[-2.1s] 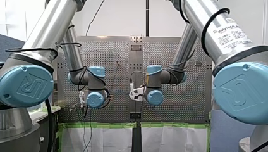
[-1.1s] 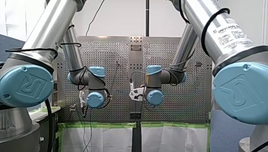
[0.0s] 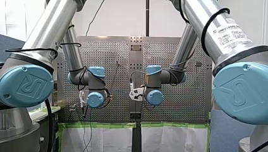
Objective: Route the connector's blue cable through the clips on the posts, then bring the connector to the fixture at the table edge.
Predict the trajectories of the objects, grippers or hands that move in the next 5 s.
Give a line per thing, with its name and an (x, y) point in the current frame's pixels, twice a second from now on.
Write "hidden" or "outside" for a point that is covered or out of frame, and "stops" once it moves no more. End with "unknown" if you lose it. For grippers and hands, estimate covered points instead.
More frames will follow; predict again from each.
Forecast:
blue cable with connector: (111, 95) (111, 95) (108, 97) (106, 99) (104, 99) (104, 97) (104, 92) (104, 86) (104, 85) (104, 84) (105, 83)
robot's left gripper: (105, 93) (105, 93) (105, 98) (108, 92) (107, 86) (105, 88) (103, 80) (103, 71) (101, 68) (100, 68) (103, 64)
robot's right gripper: (144, 90) (144, 90) (139, 100) (132, 95) (131, 96) (135, 91) (137, 76) (139, 65) (141, 69) (141, 67) (142, 63)

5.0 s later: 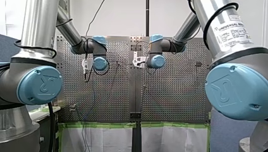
robot's right gripper: (142, 63) (146, 63) (147, 64) (147, 64) (149, 64) (151, 64) (150, 65) (149, 64) (149, 63) (148, 66) (148, 66)

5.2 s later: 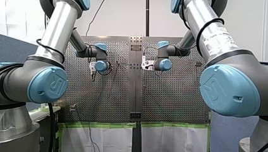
robot's left gripper: (108, 66) (108, 68) (105, 68) (106, 64) (106, 63) (106, 74) (110, 67) (111, 63) (111, 63) (110, 63) (113, 63)

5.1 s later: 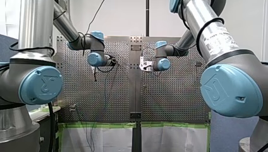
robot's left gripper: (114, 62) (121, 64) (128, 61) (128, 65) (127, 65) (126, 64) (131, 65) (130, 64) (130, 65) (128, 65) (125, 65)

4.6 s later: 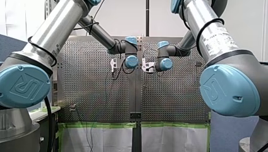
blue cable with connector: (110, 81) (110, 81) (110, 81) (110, 81) (110, 82) (110, 82) (110, 82) (111, 83) (112, 85) stops
robot's left gripper: (127, 65) (125, 65) (125, 65) (124, 65) (125, 69) (125, 69) (126, 70) (129, 73) (131, 75) (130, 76) (130, 78)
robot's right gripper: (148, 70) (148, 70) (148, 70) (148, 70) (148, 70) (148, 70) (149, 71) (149, 74) (150, 77) (151, 74) (153, 79)

